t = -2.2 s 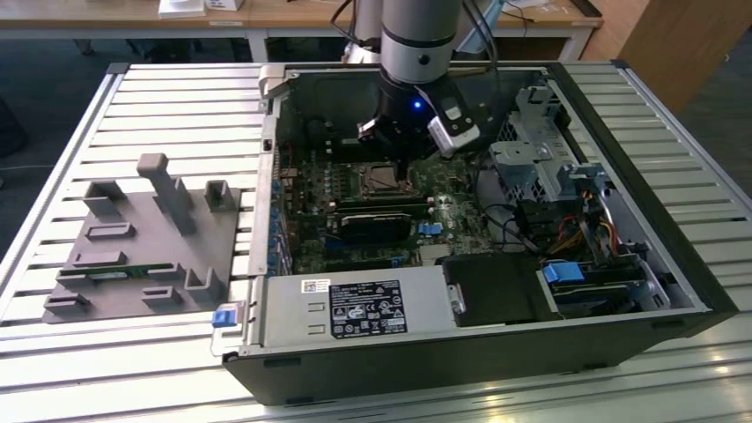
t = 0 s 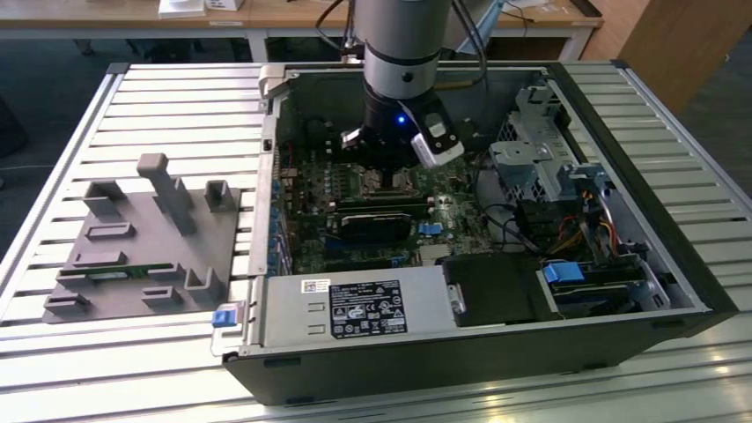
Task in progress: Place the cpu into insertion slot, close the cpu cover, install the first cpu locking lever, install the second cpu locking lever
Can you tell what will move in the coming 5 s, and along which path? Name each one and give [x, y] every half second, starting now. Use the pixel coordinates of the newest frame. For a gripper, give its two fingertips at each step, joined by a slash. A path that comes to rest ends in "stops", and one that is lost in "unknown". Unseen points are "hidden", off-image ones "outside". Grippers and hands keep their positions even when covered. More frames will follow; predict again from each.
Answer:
gripper: [385, 182]/[385, 182] [379, 184]/[378, 184] [377, 187]/[377, 187] [376, 186]/[375, 186] [374, 189]/[373, 189] [372, 192]/[372, 192] [372, 195]/[371, 196] [370, 197]/[370, 197] [365, 196]/[365, 196] stops

